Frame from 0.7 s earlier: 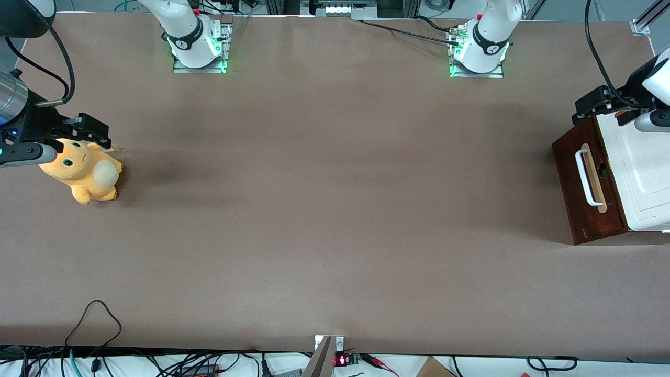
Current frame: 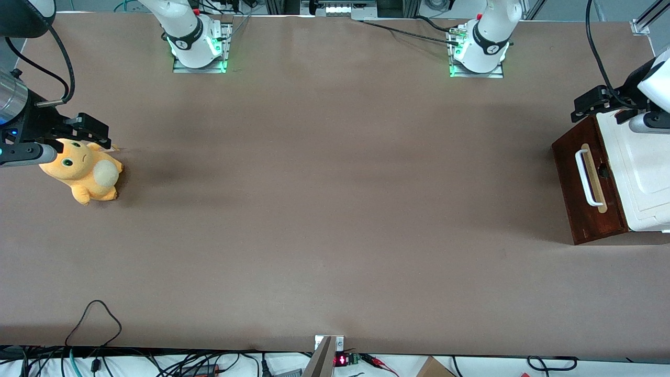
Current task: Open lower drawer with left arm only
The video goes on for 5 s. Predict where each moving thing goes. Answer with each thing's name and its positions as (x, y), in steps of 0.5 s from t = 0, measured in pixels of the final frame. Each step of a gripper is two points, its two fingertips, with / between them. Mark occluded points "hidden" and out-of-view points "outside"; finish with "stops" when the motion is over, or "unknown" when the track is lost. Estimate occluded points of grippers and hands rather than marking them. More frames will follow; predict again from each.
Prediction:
gripper: (573, 118)/(616, 120) (551, 119)/(599, 114) (532, 128)/(571, 112) (546, 133)/(577, 123) (550, 135)/(580, 131) (567, 146)/(590, 139) (561, 147)/(588, 137) (567, 162)/(591, 156) (574, 174)/(595, 170) (582, 180)/(597, 178) (580, 175)/(594, 170)

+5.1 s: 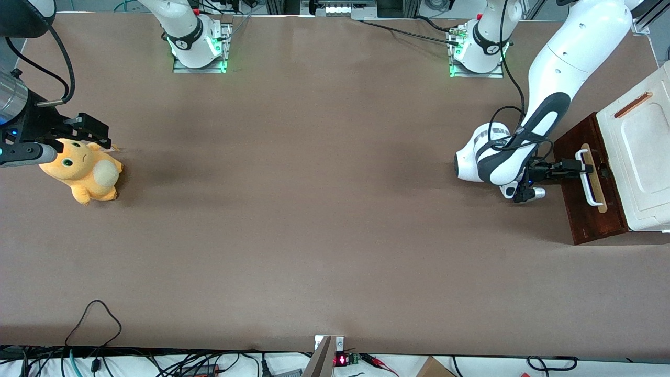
wooden drawer with white handle: (622, 176) (622, 176) (622, 176) (622, 176) (614, 176) (593, 178) (580, 179) stops
gripper: (581, 174)/(595, 169) (590, 176)/(602, 171) (591, 177)/(600, 174) (593, 177)/(597, 175) (589, 178)/(593, 176) (559, 181)/(563, 179) (549, 183)/(552, 181) (536, 186)/(558, 180) (509, 175)/(547, 167) (535, 140)/(577, 137) (558, 130)/(600, 132)

